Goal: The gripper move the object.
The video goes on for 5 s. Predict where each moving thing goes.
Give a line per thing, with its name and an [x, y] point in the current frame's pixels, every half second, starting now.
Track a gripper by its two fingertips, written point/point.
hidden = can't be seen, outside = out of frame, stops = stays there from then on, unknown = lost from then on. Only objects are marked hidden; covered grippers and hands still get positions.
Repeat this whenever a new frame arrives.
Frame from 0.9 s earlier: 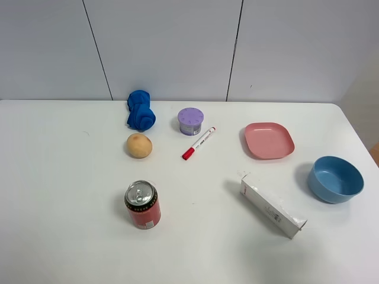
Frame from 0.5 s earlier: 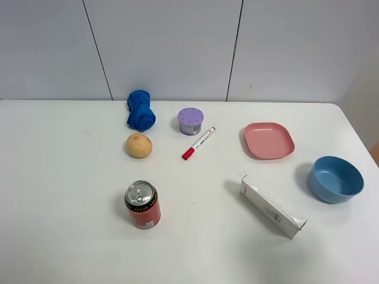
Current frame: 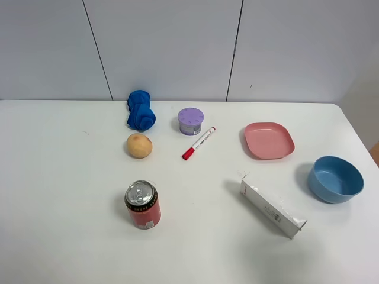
rolled blue cloth: [141, 111] [141, 111] [141, 111] [141, 111] [141, 111] [141, 111] [142, 110] [142, 88] [181, 78] [205, 109] [217, 134]
black robot gripper: outside outside [126, 73]/[114, 52] [137, 89]/[131, 72] [145, 101]/[143, 87] [148, 114]/[147, 102] [146, 115]/[153, 106] [146, 95]/[153, 84] [184, 85]/[190, 71] [209, 117]/[215, 108] [224, 141]/[229, 131]

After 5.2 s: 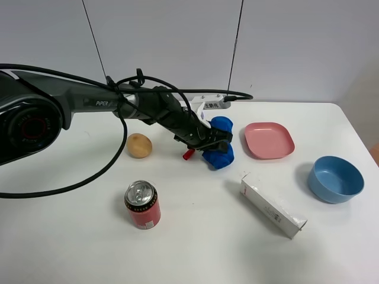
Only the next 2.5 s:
black robot gripper: [227, 149]/[232, 137] [238, 131]/[234, 113] [215, 51]/[208, 32] outside outside outside

